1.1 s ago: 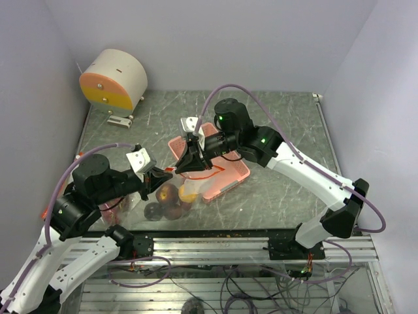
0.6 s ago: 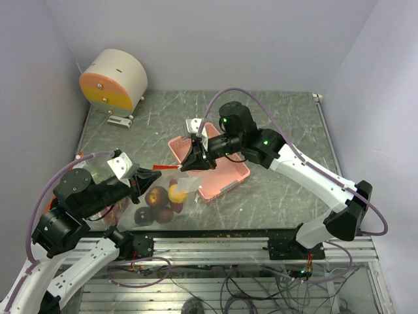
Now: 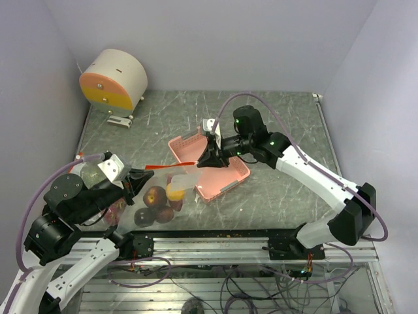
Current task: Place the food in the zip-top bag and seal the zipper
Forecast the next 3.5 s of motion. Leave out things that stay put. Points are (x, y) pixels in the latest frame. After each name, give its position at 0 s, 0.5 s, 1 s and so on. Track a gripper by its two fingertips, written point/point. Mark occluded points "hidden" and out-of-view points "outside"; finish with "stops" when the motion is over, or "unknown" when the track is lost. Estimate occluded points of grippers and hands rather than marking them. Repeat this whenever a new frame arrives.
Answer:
clear zip-top bag of fruit with orange zipper: (159, 196) (159, 193) (154, 183) (149, 172) (141, 180) (139, 194) stops
robot's left gripper: (153, 171)/(153, 171) (152, 171)/(152, 171) (148, 167)/(148, 167) (139, 141)/(139, 141) (125, 139)/(151, 138) (128, 140)/(154, 142) (132, 141)/(157, 144) (135, 142)/(159, 145)
robot's right gripper: (198, 164)/(198, 163) (204, 160)/(204, 158) (202, 162)/(207, 142) (208, 136)/(226, 124) (214, 136)/(233, 129) (218, 139)/(240, 134) (220, 139)/(241, 135) (222, 139)/(244, 134)

